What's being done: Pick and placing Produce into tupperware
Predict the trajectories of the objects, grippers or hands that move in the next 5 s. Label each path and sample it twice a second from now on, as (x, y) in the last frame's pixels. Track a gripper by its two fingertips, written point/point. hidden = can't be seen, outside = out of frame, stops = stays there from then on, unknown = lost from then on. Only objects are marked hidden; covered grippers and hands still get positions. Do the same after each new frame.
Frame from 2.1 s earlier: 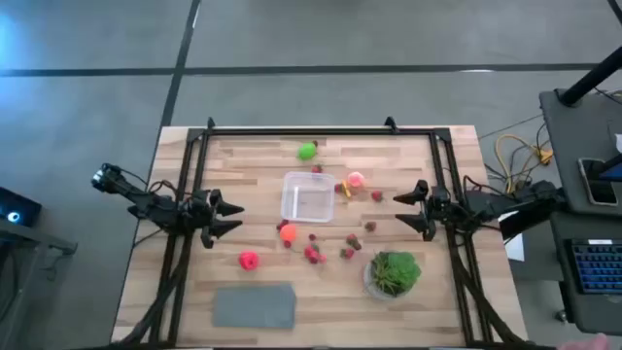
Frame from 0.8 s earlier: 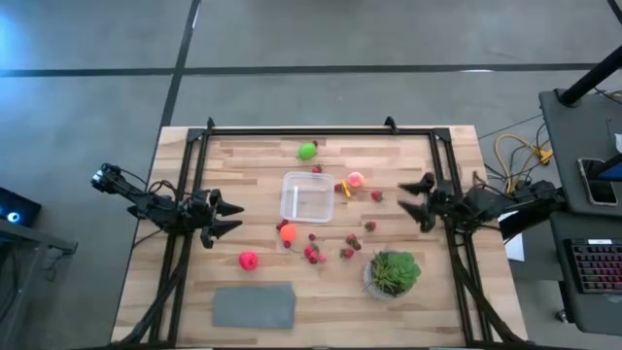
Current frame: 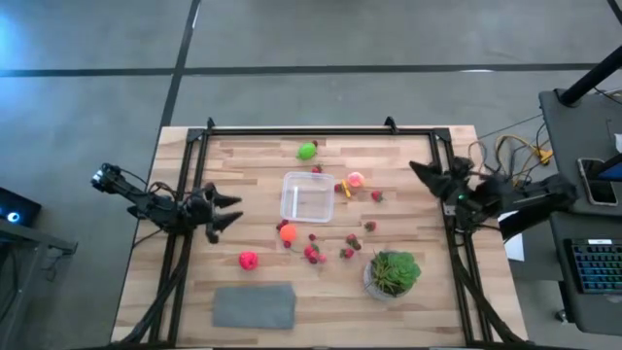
red strawberry: (377, 195) (377, 195) (377, 195) (377, 195) (377, 195) (377, 195) hidden hidden hidden hidden (297, 210)
robot's left gripper: (241, 200)/(243, 212) (227, 177)/(227, 185) (226, 175)/(227, 183) (225, 174)/(227, 182) stops
robot's right gripper: (414, 168)/(408, 161) (396, 182)/(411, 181) (386, 175)/(404, 170) (373, 191)/(387, 178) (377, 204)/(387, 189) (373, 199)/(382, 185) (374, 203)/(382, 190) (374, 199)/(378, 192) (370, 193)/(374, 187) (325, 187)/(330, 182) (306, 199)/(314, 191)

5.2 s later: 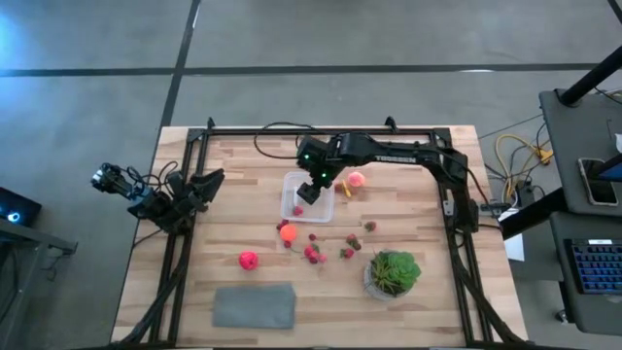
robot's left gripper: (224, 172)/(226, 178) (228, 176)/(230, 182) (237, 212)/(240, 224) (238, 237)/(237, 251) (245, 242)/(245, 262) (252, 249)/(247, 271) (254, 250)/(250, 272) stops
robot's right gripper: (304, 197)/(314, 187) (338, 168)/(351, 154) (355, 178)/(367, 163) (354, 187)/(366, 171) (356, 176)/(367, 160) (356, 177)/(367, 160) (357, 176)/(367, 159) (357, 176)/(366, 159) (358, 176)/(366, 159) (358, 176)/(365, 159) (358, 170)/(366, 153)

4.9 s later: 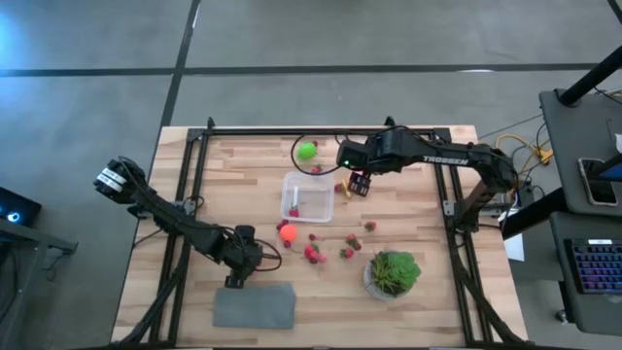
red apple: (249, 262) (257, 236) (264, 210) (284, 192) (299, 184) stops
robot's left gripper: (255, 255)/(252, 271) (254, 255)/(250, 272) (259, 209)/(258, 226) (297, 173)/(299, 189) (302, 174)/(304, 190) (297, 176)/(302, 192) (287, 159)/(293, 179) (268, 151)/(279, 163) (253, 162)/(266, 173) (251, 168)/(264, 180) (252, 167)/(264, 180)
robot's right gripper: (357, 173)/(365, 155) (365, 155)/(377, 139) (371, 146)/(384, 131) (379, 149)/(391, 133) (393, 157)/(407, 144) (383, 156)/(400, 145) (368, 175)/(382, 159) (352, 190)/(359, 174) (360, 186)/(367, 169) (356, 188)/(362, 171) (351, 189)/(357, 173)

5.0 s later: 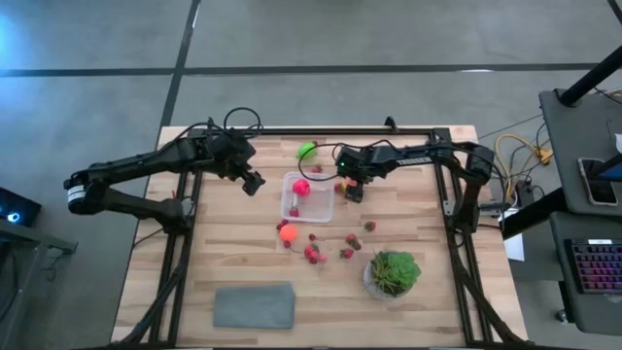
robot's right gripper: (351, 189)/(357, 173) (352, 185)/(357, 173) (345, 179)/(350, 167) (337, 174)/(343, 161) (352, 183)/(361, 166) (350, 183)/(363, 169) (350, 186)/(361, 173) (348, 184)/(359, 171) (349, 184)/(359, 171) (350, 182)/(358, 172) (341, 178)/(349, 168)

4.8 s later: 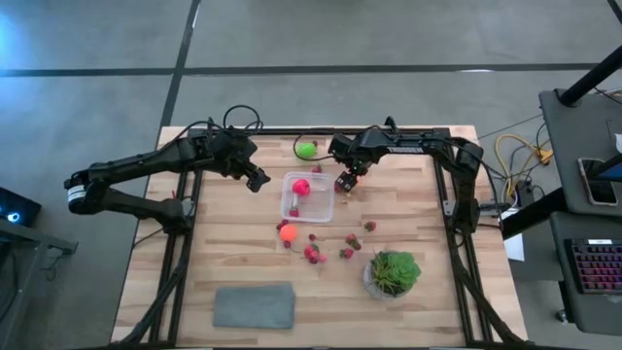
pink peach: (354, 175) hidden (310, 200) (305, 211) (308, 205) stops
robot's left gripper: (257, 166)/(269, 177) (256, 167)/(268, 178) (249, 171)/(261, 184) (250, 171)/(261, 185) (279, 156)/(287, 172) (294, 145)/(302, 157) (299, 146)/(304, 158) (303, 142)/(309, 153) (305, 146)/(311, 157) stops
robot's right gripper: (349, 181)/(356, 171) (324, 186)/(330, 175) (319, 203)/(325, 189) (318, 166)/(331, 151) (351, 149)/(367, 136) (380, 141)/(399, 130) (396, 143)/(417, 139) (396, 145)/(417, 140) (399, 139)/(420, 135) stops

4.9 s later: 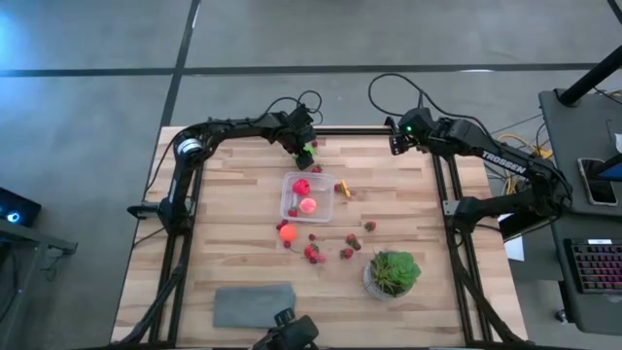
green lime: (305, 152) (303, 150) (301, 164) (299, 179) (296, 193) (294, 202) stops
robot's left gripper: (303, 149)/(308, 159) (302, 146)/(307, 155) (299, 164)/(303, 174) (296, 193)/(300, 204) (294, 192)/(300, 205) (296, 184)/(302, 202) (281, 180)/(287, 198) (245, 182)/(258, 195) (233, 184)/(246, 197) (242, 186)/(254, 199) (244, 184)/(256, 197)
robot's right gripper: (402, 138)/(422, 133) (401, 139)/(422, 132) (392, 140)/(410, 130) (384, 150)/(400, 141) (379, 168)/(394, 159) (384, 198)/(394, 184) (387, 221)/(386, 201) (379, 227)/(384, 209) (368, 232)/(381, 221) (373, 232)/(376, 214) (376, 232)/(377, 213)

